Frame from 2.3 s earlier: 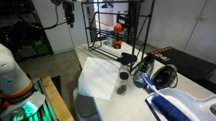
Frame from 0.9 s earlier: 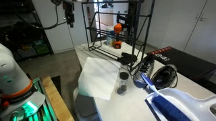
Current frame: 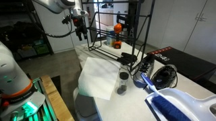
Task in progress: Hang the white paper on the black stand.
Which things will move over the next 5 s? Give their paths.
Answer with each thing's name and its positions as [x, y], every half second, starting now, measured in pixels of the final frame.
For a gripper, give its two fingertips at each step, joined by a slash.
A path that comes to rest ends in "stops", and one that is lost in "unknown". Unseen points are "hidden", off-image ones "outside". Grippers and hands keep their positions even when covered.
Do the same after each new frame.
white paper towel: [100, 77] [100, 77] [100, 77] [100, 77] [100, 77] [100, 77] [99, 76] [95, 71] [91, 67] [89, 60] [89, 51]
gripper: [86, 40]/[81, 41] [88, 44]/[82, 47] [91, 46]/[85, 50] [92, 54]/[85, 58] [95, 55]/[88, 60] [94, 57]/[92, 59] [93, 58]/[93, 58] [88, 52]/[88, 52] [83, 44]/[83, 44] [82, 41]/[82, 41] [80, 21]/[80, 21]

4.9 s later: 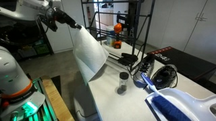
white paper towel: [89, 54] [90, 44] [92, 35] [94, 26] [106, 31] [112, 38] [113, 41] [113, 40] [113, 41] [112, 42] [112, 43]
gripper: [81, 28]/[81, 28] [75, 8]/[75, 8] [78, 0]/[78, 0] outside outside [102, 12]/[102, 12] [102, 20]/[102, 20] [103, 19]/[102, 19] [103, 26]/[103, 26] [102, 30]/[102, 30] [102, 31]/[101, 31]

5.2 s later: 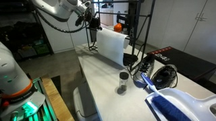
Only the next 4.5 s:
white paper towel: [111, 44] [110, 40] [110, 39] [110, 38] [111, 37] [113, 40] [115, 43] stops
gripper: [102, 30]/[102, 30] [104, 22]/[104, 23] [107, 20]/[107, 20] [107, 20]/[107, 20] [107, 22]/[107, 22] [108, 24]/[104, 28] [106, 22]/[98, 28] [102, 20]/[95, 24] [95, 21]/[86, 22] [91, 17]/[84, 17]

